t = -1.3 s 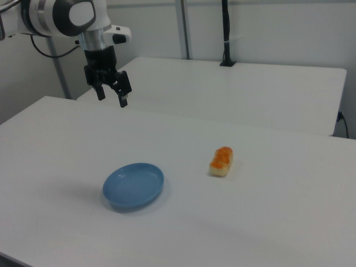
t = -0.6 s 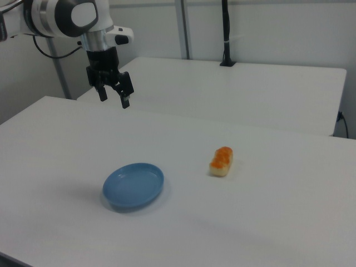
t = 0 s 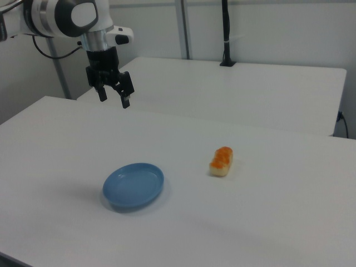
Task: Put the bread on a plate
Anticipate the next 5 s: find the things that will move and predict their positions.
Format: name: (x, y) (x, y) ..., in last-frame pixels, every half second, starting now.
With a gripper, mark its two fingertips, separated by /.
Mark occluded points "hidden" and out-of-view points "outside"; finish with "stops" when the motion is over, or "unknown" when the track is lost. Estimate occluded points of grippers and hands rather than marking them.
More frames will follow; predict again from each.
bread roll with orange top: (221, 161) (221, 161) (221, 161) (221, 161) (221, 161) (221, 161) (221, 161) (222, 161) (222, 159) (223, 158) (219, 145)
gripper: (127, 107)/(106, 101) (135, 110)/(114, 105) (166, 121)/(144, 117) (202, 137)/(179, 133) (228, 148)/(205, 146) (233, 158)/(211, 156) (234, 159)/(212, 157) (234, 163)/(213, 161) (230, 166)/(218, 164) (230, 163)/(218, 162) (229, 147)/(215, 146)

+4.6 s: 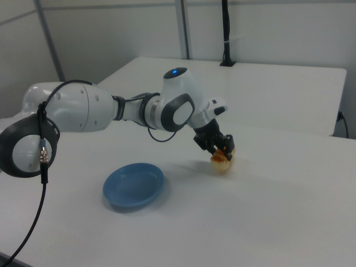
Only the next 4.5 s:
bread roll with orange top: (223, 158) (218, 140) (193, 138) (162, 142) (156, 146) (169, 151) (181, 156) stops
gripper: (231, 159)/(219, 158) (227, 142)/(214, 140) (204, 138)/(189, 136) (168, 141)/(153, 138) (141, 154)/(125, 151) (135, 157)/(118, 153) (134, 157)/(118, 154) (135, 159)/(113, 155) (139, 157)/(116, 153) (144, 142)/(122, 138)

